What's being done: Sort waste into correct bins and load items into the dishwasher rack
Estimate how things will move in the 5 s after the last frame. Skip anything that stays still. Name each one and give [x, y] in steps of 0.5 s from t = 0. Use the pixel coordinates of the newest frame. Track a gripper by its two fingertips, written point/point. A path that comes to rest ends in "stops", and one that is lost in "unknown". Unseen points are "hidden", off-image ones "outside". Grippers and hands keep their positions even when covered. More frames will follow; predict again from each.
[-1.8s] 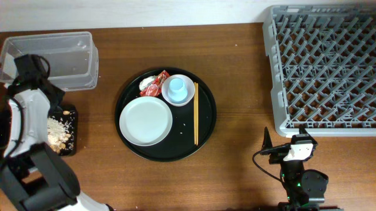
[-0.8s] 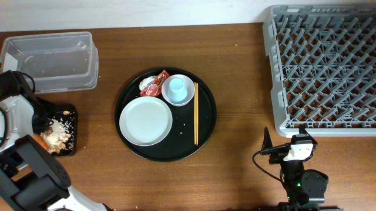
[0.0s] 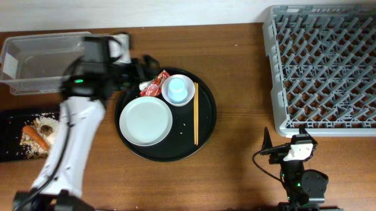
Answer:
crumpled white napkin: [147, 83] [147, 83] [147, 83] hidden hidden [142, 46] [101, 41] [74, 62] [75, 77] stops
robot's left gripper: [136, 69]/[162, 65] [153, 71]/[181, 76] [134, 75]/[156, 77] [137, 80]/[158, 82] [144, 80]/[152, 81] [144, 65]/[144, 65] [82, 28]/[82, 28] [36, 59]/[63, 46] [84, 45]/[110, 38] [132, 71]/[154, 75] [138, 80]/[157, 86]

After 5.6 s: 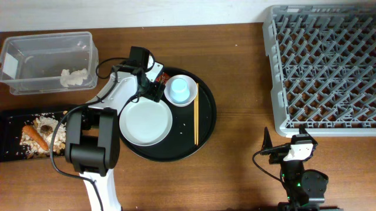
red wrapper: [156, 84] [156, 84] [155, 72] [123, 71] [90, 70] [58, 69] hidden hidden [58, 69] stops
robot's left gripper: [143, 87]/[162, 94] [147, 87]/[160, 93] [153, 80]/[153, 80] [80, 38]/[80, 38] [41, 59]/[55, 49] [51, 54]/[71, 36] [102, 65]/[112, 48] [88, 91]/[114, 73] [54, 114]/[72, 86] [40, 118]/[55, 87] [40, 119]/[54, 87]
robot's right gripper: [266, 128]/[298, 125] [266, 128]/[298, 125] [266, 128]/[298, 125] [266, 128]/[298, 125] [266, 128]/[298, 125] [266, 128]/[298, 125] [266, 128]/[298, 125] [266, 128]/[298, 125] [266, 128]/[298, 125] [249, 135]/[272, 127] [250, 146]/[257, 130]

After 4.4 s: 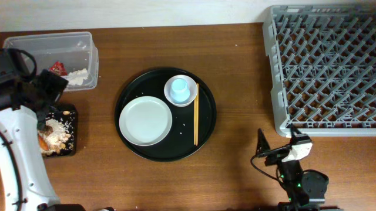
light blue cup: [180, 90] [180, 90] [180, 90] [180, 90] [180, 90] hidden hidden hidden [355, 88] [347, 95] hidden
robot's left gripper: [45, 115]/[61, 85] [40, 119]/[54, 87] stops
robot's right gripper: [259, 130]/[288, 125] [247, 146]/[255, 131] [253, 104]/[271, 101] [182, 89]/[211, 84] [164, 81]/[190, 77] [168, 91]/[192, 85] [173, 90]/[188, 86] [212, 51]/[231, 51] [358, 58]/outside [348, 69]/[371, 85] [261, 44]/[282, 44]

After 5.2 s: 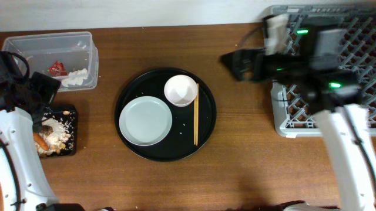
pale pink bowl: [180, 91] [180, 91] [180, 91] [181, 89] hidden hidden [243, 42] [272, 35] [302, 28] [325, 27] [332, 38]
robot's right gripper: [215, 63]/[237, 59] [161, 105]/[184, 98] [165, 101]/[183, 96] [170, 100]/[181, 97] [170, 101]/[175, 100] [168, 88]/[168, 88] [229, 33]/[230, 33] [343, 8]/[343, 8] [332, 5]/[332, 5] [343, 22]/[343, 22] [354, 38]/[354, 40]

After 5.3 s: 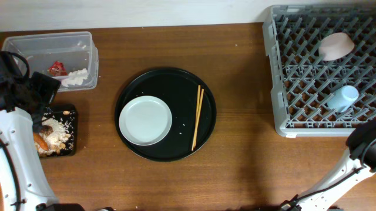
pale grey plate: [146, 121] [146, 121] [146, 121] [146, 121] [146, 121] [145, 121] [193, 91] [272, 40] [300, 27] [308, 25] [309, 27]
robot's right gripper: [372, 36]/outside [294, 42]/[307, 64] [183, 81]/[213, 80] [160, 105]/[179, 102] [159, 115]/[174, 112] [168, 118]/[171, 117] [182, 93]/[182, 93] [304, 35]/[304, 35] [357, 12]/[357, 12] [338, 25]/[338, 25] [341, 26]/[341, 26]

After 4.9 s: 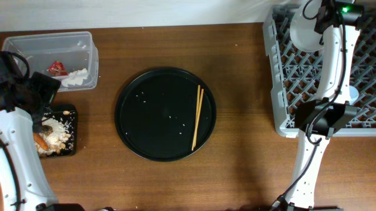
wooden chopstick: [197, 120] [197, 120] [197, 120] [197, 120] [197, 120] [197, 120] [197, 120] [197, 121] [197, 121] [213, 92] [226, 70]
robot's right gripper: [340, 26]/[340, 26] [341, 26]/[341, 26] [298, 26]/[328, 31] [221, 45]/[250, 49] [182, 108]/[209, 109] [180, 124]/[200, 124] [190, 122]/[202, 123] [195, 124]/[199, 124] [197, 124]/[197, 124] [199, 112]/[199, 112] [268, 52]/[269, 52]

